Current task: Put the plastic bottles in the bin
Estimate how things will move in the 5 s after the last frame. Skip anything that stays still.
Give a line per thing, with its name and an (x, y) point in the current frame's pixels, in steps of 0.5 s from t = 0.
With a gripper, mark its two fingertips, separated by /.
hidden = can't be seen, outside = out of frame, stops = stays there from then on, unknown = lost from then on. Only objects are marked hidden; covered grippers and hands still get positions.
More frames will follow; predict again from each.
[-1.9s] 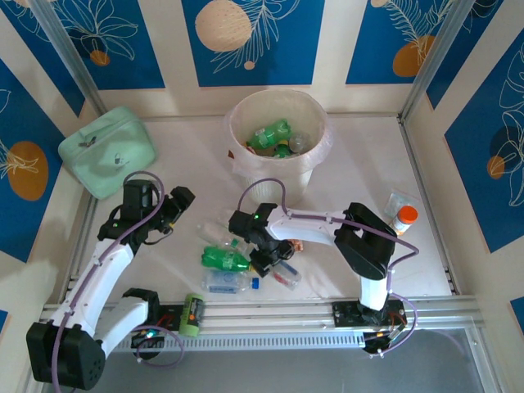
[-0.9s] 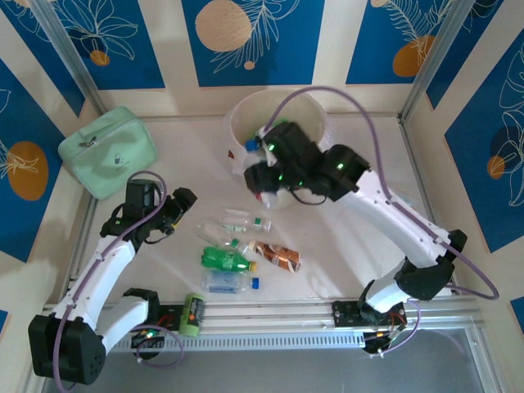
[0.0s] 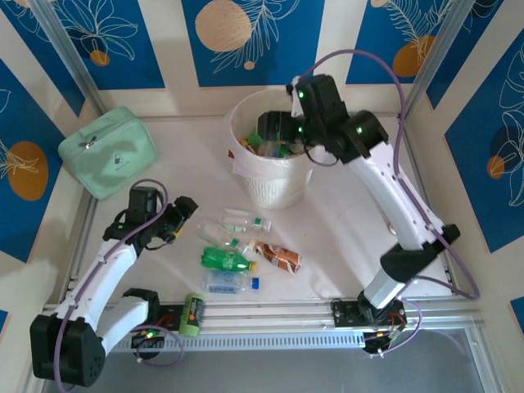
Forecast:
clear bottle with green neck band: (222, 237) (223, 236) (223, 236) (225, 235) (227, 234) (228, 233) (227, 233) (227, 230) (225, 230) (225, 220) (227, 198)
robot's left gripper: (182, 226)/(195, 208) (193, 236)/(207, 219) (194, 238)/(209, 220) (198, 239)/(212, 221) (199, 238)/(211, 223) (197, 237)/(211, 217) (198, 244)/(213, 222) (203, 239)/(216, 219) (205, 238)/(216, 221) (206, 226)/(215, 211) (208, 198)/(213, 185)
robot's right gripper: (264, 126)/(291, 127) (250, 206)/(276, 197) (254, 215)/(280, 207) (251, 216)/(278, 209) (251, 216)/(278, 209) (253, 217)/(279, 211) (253, 218)/(279, 212) (257, 225)/(283, 218) (254, 227)/(279, 220) (253, 223)/(278, 216) (255, 198)/(281, 198)

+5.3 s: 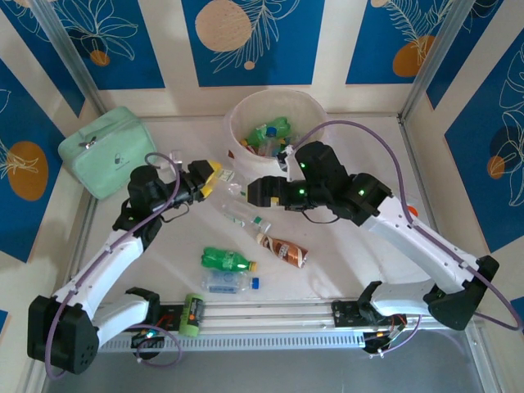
clear bottle with green neck band: (230, 183) (232, 180) (234, 172) (266, 97) (286, 141) (296, 144) (300, 145) stops
brown coffee bottle: (284, 251) (284, 251) (284, 251) (284, 251) (284, 251) (284, 251) (282, 252) (279, 254) (271, 246) (246, 224) (240, 220)
robot's left gripper: (216, 178)/(218, 167) (219, 172)/(219, 163) (217, 172)/(218, 156) (198, 176)/(206, 162) (195, 184)/(206, 169) (197, 196)/(208, 179) (196, 202)/(206, 183) (192, 201)/(202, 183) (193, 201)/(202, 183) (208, 201)/(215, 184) (218, 199)/(224, 184)
robot's right gripper: (249, 195)/(272, 198) (243, 192)/(256, 195) (247, 186)/(256, 188) (279, 119)/(288, 122) (294, 127)/(318, 134) (278, 234)/(304, 222) (280, 256)/(302, 241) (281, 267)/(298, 254) (272, 258)/(287, 246) (245, 239)/(262, 228) (240, 235)/(256, 225)

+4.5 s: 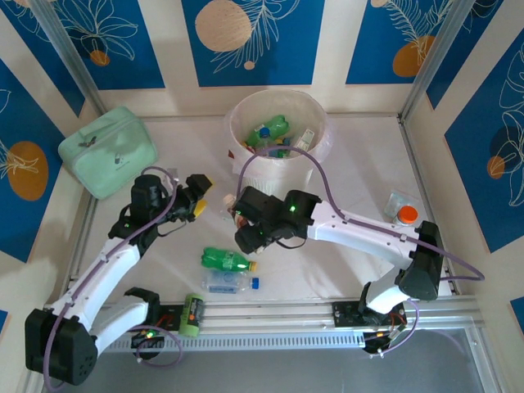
brown coffee bottle: (246, 224) (240, 220) (236, 217) (232, 212) (236, 198) (235, 186) (235, 174) (252, 134) (263, 133) (265, 148) (265, 151)
robot's left gripper: (206, 201)/(214, 183) (218, 199)/(224, 184) (220, 198)/(226, 184) (225, 192)/(227, 186) (225, 173)/(226, 166) (225, 154)/(222, 147) (223, 147)/(218, 141) (218, 151)/(210, 133) (196, 182)/(206, 165) (208, 201)/(219, 182) (217, 220)/(228, 200)
robot's right gripper: (247, 240)/(263, 229) (240, 235)/(256, 225) (235, 235)/(252, 225) (229, 231)/(246, 221) (236, 202)/(268, 196) (239, 185)/(259, 195) (237, 182)/(249, 188) (247, 158)/(258, 164) (274, 118)/(293, 130) (284, 128)/(307, 138) (264, 199)/(290, 195)

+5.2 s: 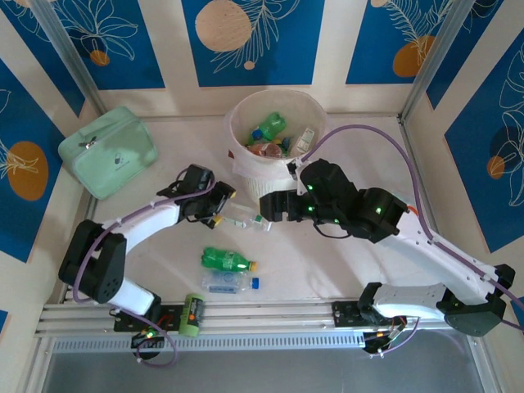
clear bottle with green neck band: (246, 217) (246, 218) (245, 219) (239, 208) (237, 186) (239, 174) (241, 170) (245, 165) (261, 151) (277, 137) (286, 129)
robot's left gripper: (221, 217)/(233, 197) (223, 222)/(236, 202) (226, 219)/(235, 205) (220, 211)/(229, 197) (220, 182)/(225, 169) (226, 168)/(227, 158) (227, 166)/(227, 156) (227, 168)/(227, 150) (203, 179)/(214, 163) (197, 206)/(211, 189) (189, 236)/(204, 218)
robot's right gripper: (264, 203)/(291, 199) (267, 201)/(294, 197) (271, 200)/(295, 197) (270, 200)/(295, 196) (248, 196)/(276, 190) (248, 196)/(270, 189) (246, 192)/(262, 186) (249, 188)/(261, 184) (295, 123)/(307, 123) (293, 124)/(317, 125) (265, 152)/(291, 145)

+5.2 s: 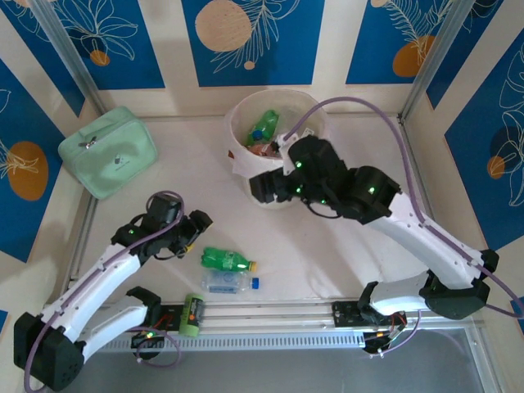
green bottle with yellow cap: (228, 260) (228, 260) (228, 260) (232, 254) (237, 248) (222, 194) (236, 114) (256, 81) (257, 97) (259, 112) (260, 115)
robot's left gripper: (193, 242)/(209, 225) (192, 258)/(209, 238) (200, 266)/(216, 247) (214, 256)/(225, 242) (220, 245)/(230, 232) (205, 187)/(210, 174) (213, 112)/(218, 97) (235, 84)/(243, 69) (234, 83)/(247, 73) (239, 99)/(260, 84) (238, 104)/(258, 90)
robot's right gripper: (255, 180)/(281, 170) (246, 235)/(272, 221) (249, 230)/(276, 218) (257, 226)/(283, 216) (269, 215)/(295, 209) (270, 206)/(293, 203) (284, 202)/(305, 199) (298, 202)/(318, 199) (297, 200)/(318, 199) (295, 202)/(317, 201) (288, 204)/(310, 203)

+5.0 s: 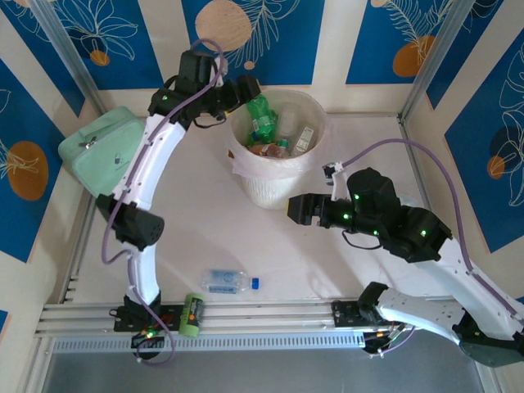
water bottle with blue label and cap: (229, 282) (229, 282) (229, 282) (230, 278) (227, 264) (245, 140) (285, 114) (296, 123) (299, 134) (301, 141) (301, 141)
robot's left gripper: (238, 105)/(258, 91) (162, 187)/(179, 167) (163, 228)/(182, 206) (161, 241)/(179, 218) (161, 237)/(178, 215) (165, 212)/(184, 192) (175, 206)/(194, 189) (183, 206)/(202, 190) (171, 192)/(195, 177) (146, 194)/(176, 186) (142, 196)/(171, 192)
robot's right gripper: (287, 204)/(309, 203) (231, 260)/(254, 242) (221, 286)/(235, 259) (225, 291)/(233, 267) (222, 272)/(230, 255) (220, 136)/(240, 128) (281, 113)/(300, 116) (293, 109)/(326, 115) (301, 121)/(337, 125) (347, 199)/(379, 207) (359, 200)/(388, 208)

